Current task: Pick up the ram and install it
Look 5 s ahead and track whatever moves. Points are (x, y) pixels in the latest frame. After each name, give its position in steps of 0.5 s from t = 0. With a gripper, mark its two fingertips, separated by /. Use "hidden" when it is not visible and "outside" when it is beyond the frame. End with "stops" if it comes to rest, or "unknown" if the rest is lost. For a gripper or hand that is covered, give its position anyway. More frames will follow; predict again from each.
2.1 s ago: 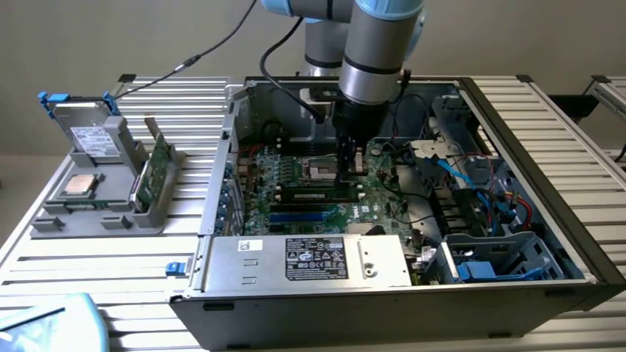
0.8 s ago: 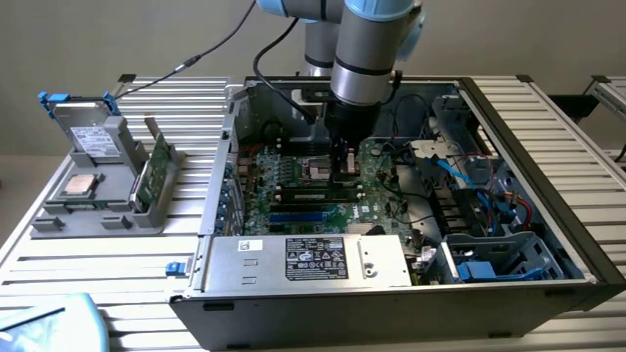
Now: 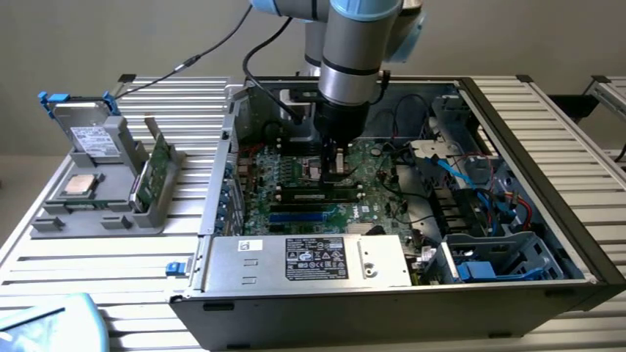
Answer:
gripper: (325, 188)/(325, 188) (320, 187)/(320, 187) (317, 187)/(317, 187) (316, 188)/(316, 188) (316, 188)/(316, 188) (316, 188)/(316, 188) (316, 182)/(316, 182) (316, 180)/(316, 180) (315, 181)/(315, 181) (311, 182)/(311, 182) (311, 185)/(311, 185)

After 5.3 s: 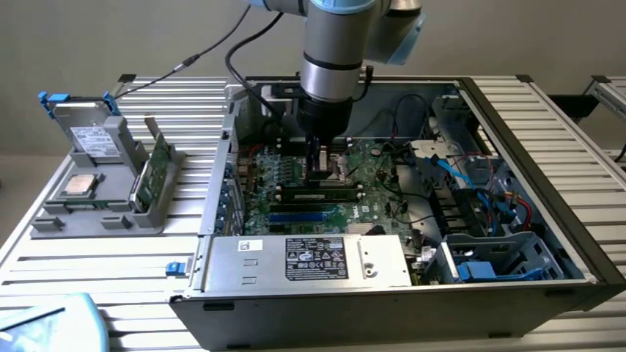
gripper: (311, 186)/(311, 186) (311, 187)/(311, 188) (310, 189)/(310, 190) (310, 186)/(310, 186) (314, 183)/(315, 183) (324, 183)/(324, 183) stops

